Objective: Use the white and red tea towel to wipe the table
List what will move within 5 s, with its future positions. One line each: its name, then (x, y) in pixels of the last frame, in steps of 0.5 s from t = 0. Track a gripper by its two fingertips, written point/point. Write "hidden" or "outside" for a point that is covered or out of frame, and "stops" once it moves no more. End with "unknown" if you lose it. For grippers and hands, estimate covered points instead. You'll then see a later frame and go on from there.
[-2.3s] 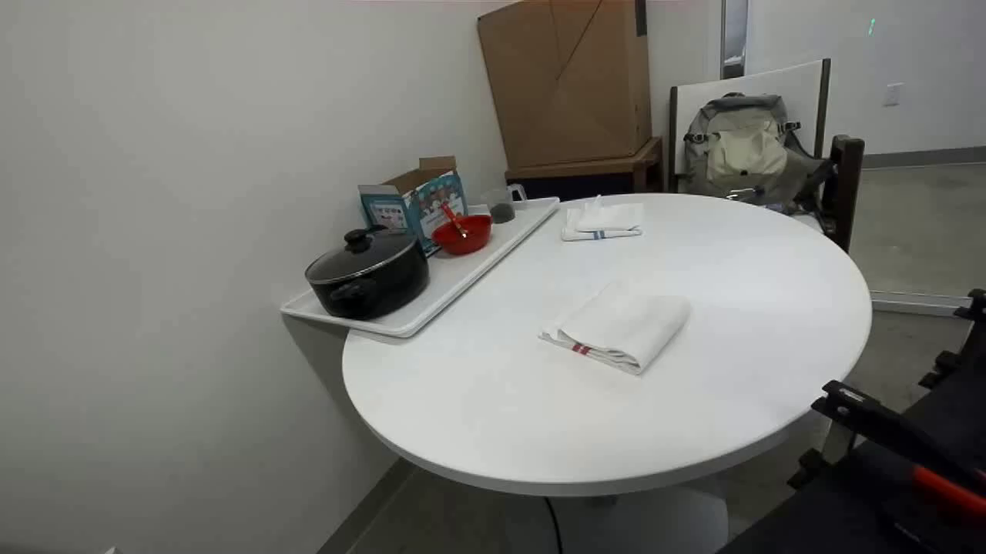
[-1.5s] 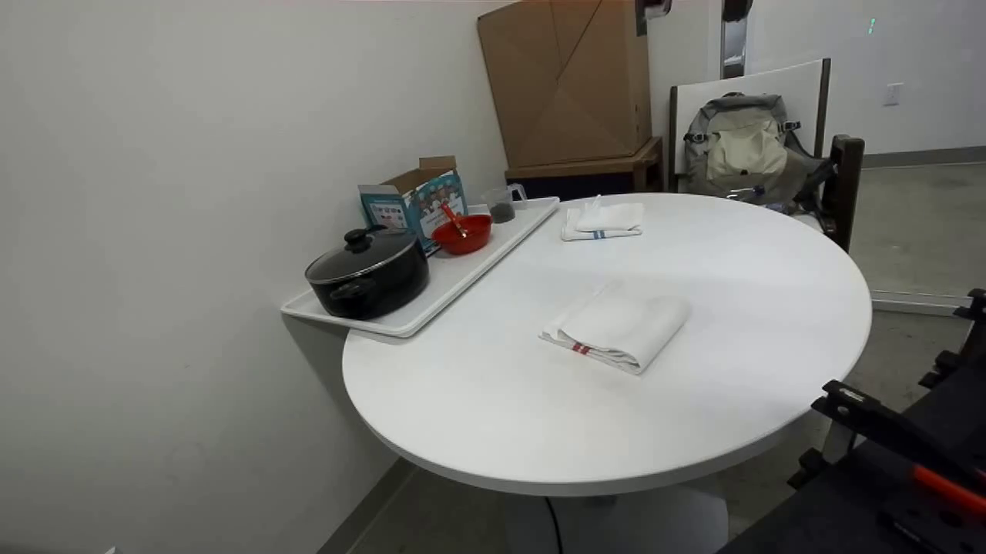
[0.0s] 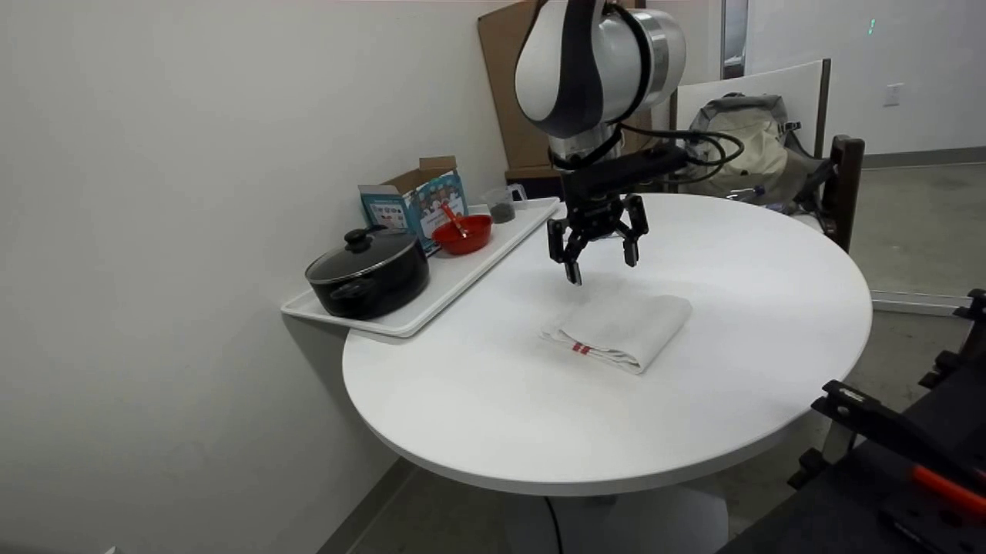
white tea towel with red stripes: (618, 326) (617, 327) (616, 327) (614, 328) (611, 332) (597, 341) (583, 345) (568, 345) (556, 342) (564, 335) (562, 316)
gripper: (630, 265)/(580, 284) (632, 295)/(583, 314) (626, 315)/(593, 329) (612, 318)/(606, 320) (607, 323)/(603, 325) (588, 335)/(584, 338) (582, 336)/(579, 340) (552, 346)/(550, 350) (549, 339)/(547, 343) (558, 333)/(556, 336) (554, 309)/(553, 312)

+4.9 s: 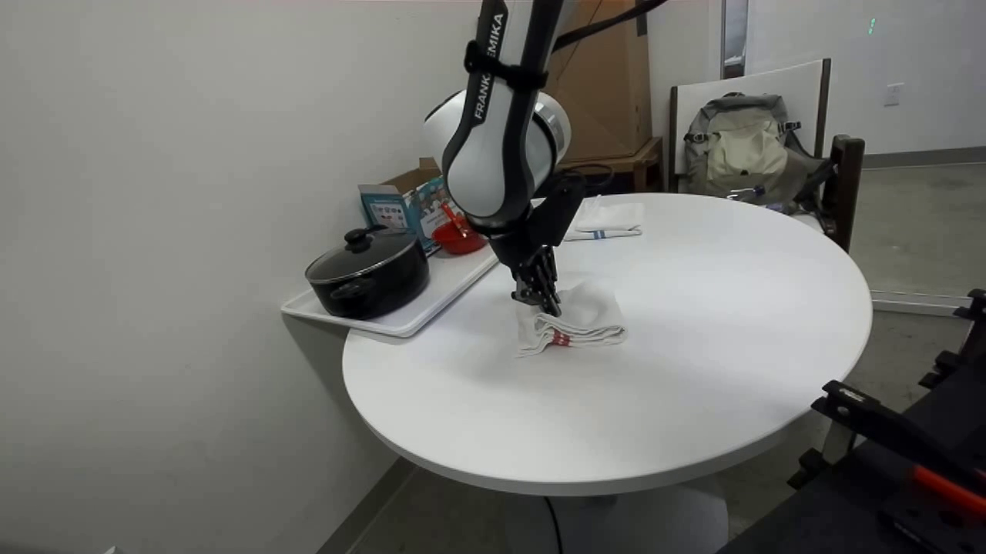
white tea towel with red stripes: (565, 317) (539, 309) (508, 312) (480, 330) (497, 328) (536, 314) (575, 300) (603, 282) (593, 290) (548, 322) (528, 349)
gripper: (558, 311)/(557, 314) (529, 305)/(528, 308) (506, 309)/(506, 311) (470, 333)/(469, 335) (473, 336)/(473, 339) (519, 324)/(519, 327) (566, 296)/(566, 299) (598, 275)/(597, 277) (588, 286)/(588, 288) (533, 321)/(533, 324) (514, 356)/(514, 359)

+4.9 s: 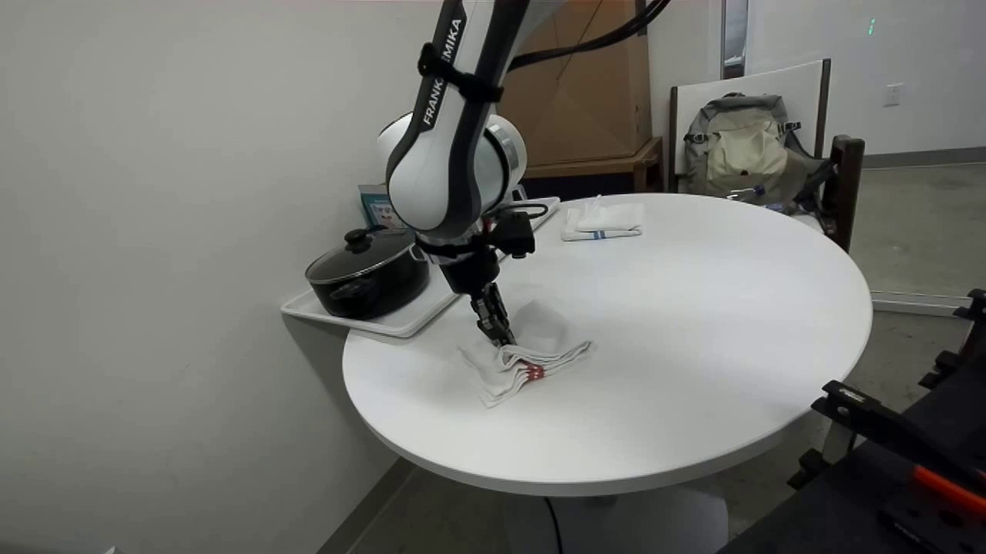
white tea towel with red stripes: (522, 351) (545, 343) (567, 336) (593, 305) (618, 279) (627, 284) (615, 299) (570, 323) (532, 346) (530, 369) (540, 395)
gripper: (513, 349)/(513, 352) (530, 365)/(531, 368) (554, 334)/(555, 336) (578, 293)/(579, 295) (605, 271)/(605, 274) (615, 279)/(615, 282) (607, 295)/(607, 297) (564, 319)/(565, 321) (517, 346)/(518, 349) (511, 367)/(512, 370) (529, 391)/(531, 395)

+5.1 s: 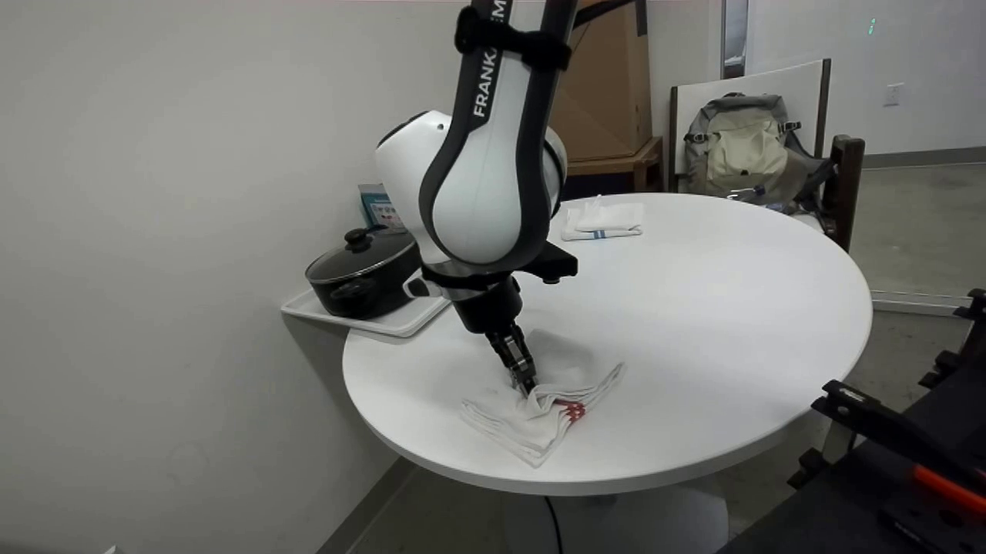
white tea towel with red stripes: (542, 402) (555, 353) (585, 314) (624, 289) (640, 283) (632, 297) (606, 320) (581, 343) (539, 358) (497, 373) (469, 372)
gripper: (531, 390)/(533, 393) (542, 348)/(544, 352) (571, 309)/(572, 312) (606, 285)/(607, 288) (626, 279)/(626, 282) (615, 294)/(616, 297) (595, 314)/(596, 317) (566, 340)/(567, 344) (527, 370)/(529, 374) (480, 391)/(482, 396) (450, 368)/(451, 371)

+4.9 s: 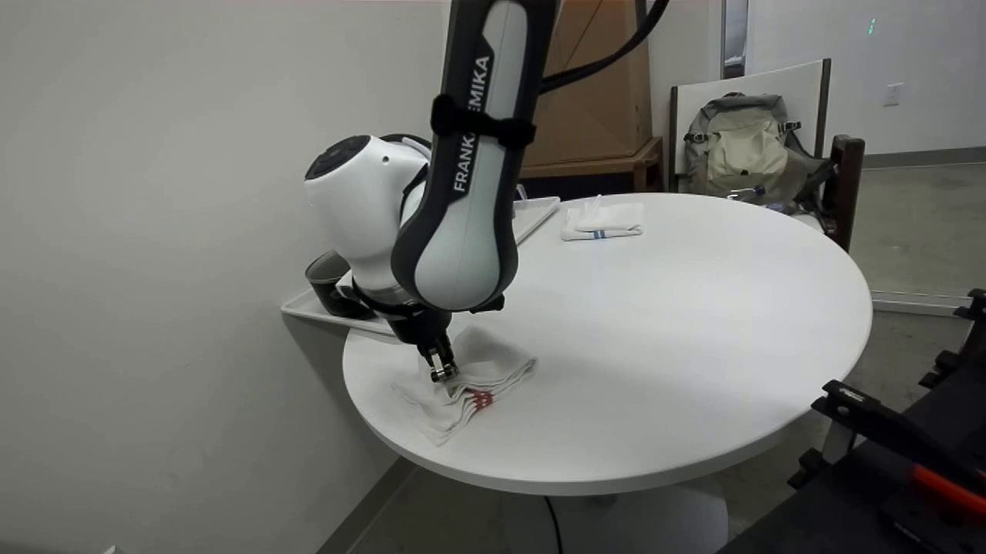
white tea towel with red stripes: (465, 383) (480, 341) (503, 304) (541, 290) (578, 308) (591, 348) (584, 381) (559, 395) (506, 392) (474, 368) (501, 321)
gripper: (454, 379)/(455, 383) (461, 333)/(462, 337) (498, 293)/(498, 296) (528, 276)/(528, 279) (571, 302)/(571, 305) (584, 341)/(584, 344) (565, 375)/(567, 378) (543, 389)/(546, 393) (491, 390)/(493, 393) (455, 363)/(456, 367) (489, 314)/(490, 317)

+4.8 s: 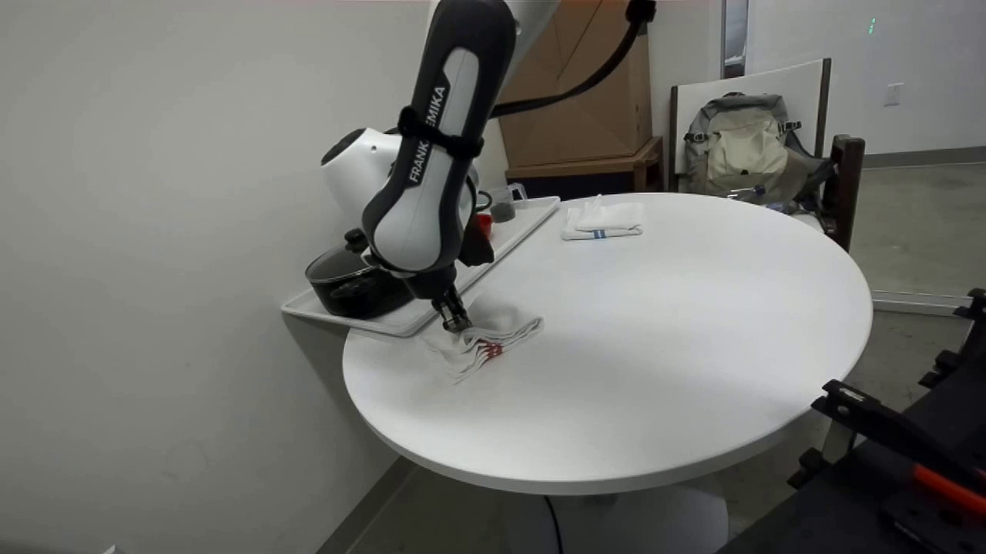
white tea towel with red stripes: (479, 337) (534, 297) (590, 271) (639, 258) (676, 255) (698, 275) (719, 295) (735, 317) (676, 355) (617, 390) (568, 377)
gripper: (471, 333)/(471, 336) (522, 292)/(522, 295) (577, 267)/(577, 270) (629, 254)/(629, 257) (668, 252)/(666, 255) (720, 261)/(718, 264) (756, 286)/(755, 289) (716, 313)/(716, 317) (647, 357)/(646, 361) (596, 384)/(596, 389) (543, 384)/(543, 388)

